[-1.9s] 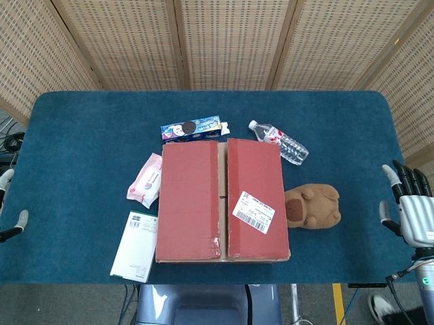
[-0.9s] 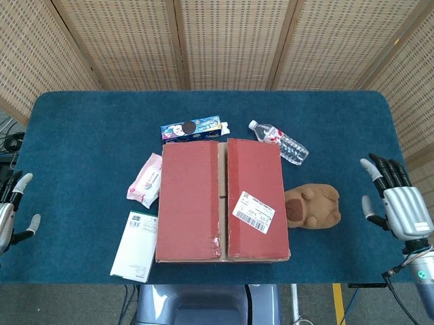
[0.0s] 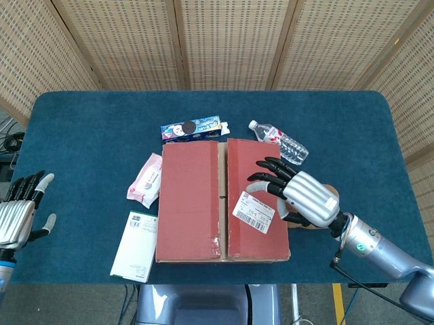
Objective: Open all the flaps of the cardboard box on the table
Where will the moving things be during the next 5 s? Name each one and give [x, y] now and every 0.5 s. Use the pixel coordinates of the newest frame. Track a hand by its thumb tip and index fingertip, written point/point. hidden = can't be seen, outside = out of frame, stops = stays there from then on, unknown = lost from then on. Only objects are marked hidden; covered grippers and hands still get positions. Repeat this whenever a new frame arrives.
left hand: [54, 215]/[52, 175] [58, 216]/[58, 176] [59, 216]/[60, 177] [56, 217]/[57, 179] [58, 217]/[58, 179] [57, 217]/[58, 178] [57, 217]/[58, 178] [57, 216]/[58, 177] [59, 214]/[62, 176] [78, 206]/[87, 168] [117, 193]/[139, 163]
right hand: [280, 200]/[248, 190] [256, 209]/[227, 200] [236, 214]/[219, 209] [235, 214]/[218, 210] [236, 214]/[221, 208] [244, 211]/[226, 203] [268, 200]/[245, 188] [302, 188]/[277, 171] [324, 185]/[299, 167] [339, 180]/[316, 156] [363, 184]/[350, 152]

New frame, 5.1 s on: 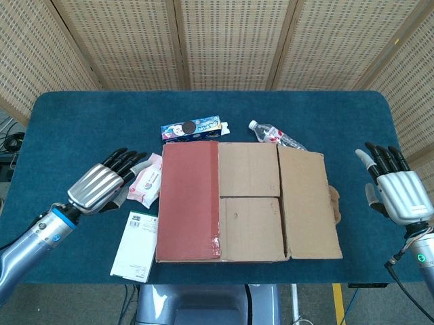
cardboard box with red flaps: [224, 202] [224, 202] [224, 202] [224, 202] [224, 202] [222, 201] [219, 201] [209, 203] [205, 203] stops
left hand: [126, 190]/[151, 162] [174, 193]/[205, 173] [207, 199]/[238, 185] [215, 201]/[239, 194] [210, 197]/[225, 199] [196, 189]/[213, 189] [176, 177]/[195, 174] [129, 172]/[150, 165] [98, 180]/[118, 169] [87, 186]/[106, 161] [98, 196]/[115, 154]
right hand: [369, 185]/[357, 151] [377, 191]/[367, 158] [382, 193]/[372, 160] [386, 195]/[378, 161] [385, 194]/[377, 161] [385, 194]/[376, 160] [387, 194]/[378, 160] [383, 194]/[376, 160] stops

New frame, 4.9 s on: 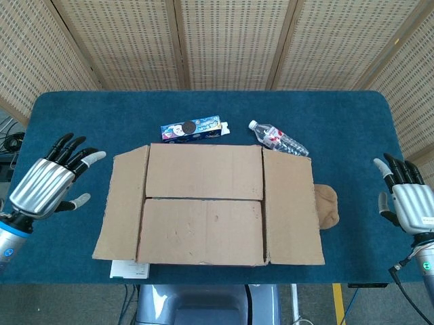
left hand: [88, 196]/[104, 154] [135, 199]/[158, 155] [156, 200]/[179, 158] [164, 201]/[186, 159] [164, 198]/[185, 152] [155, 183]/[174, 130] [160, 144]/[172, 92] [158, 129]/[174, 78] [156, 129]/[171, 78] [170, 153]/[181, 106] [178, 176]/[182, 145]
right hand: [382, 194]/[375, 160] [387, 196]/[380, 162] [389, 196]/[383, 162] [391, 197]/[386, 163] [395, 198]/[389, 164] [393, 198]/[388, 163] [389, 196]/[384, 161] [387, 193]/[382, 158] [388, 192]/[384, 157] [387, 193]/[383, 159] [386, 195]/[382, 161]

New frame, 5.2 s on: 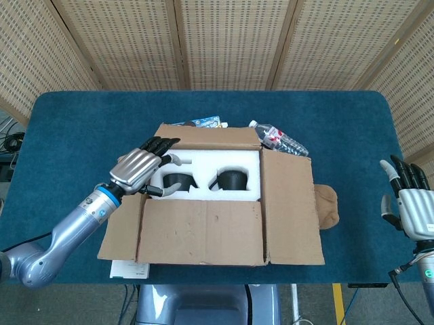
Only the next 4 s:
left hand: [180, 185]/[180, 164] [179, 206]/[180, 188] [181, 217]/[182, 199] [183, 217]/[187, 200] [181, 220]/[194, 208] [163, 233]/[187, 226] [153, 261]/[182, 256] [153, 272]/[181, 262] [155, 266]/[180, 249]

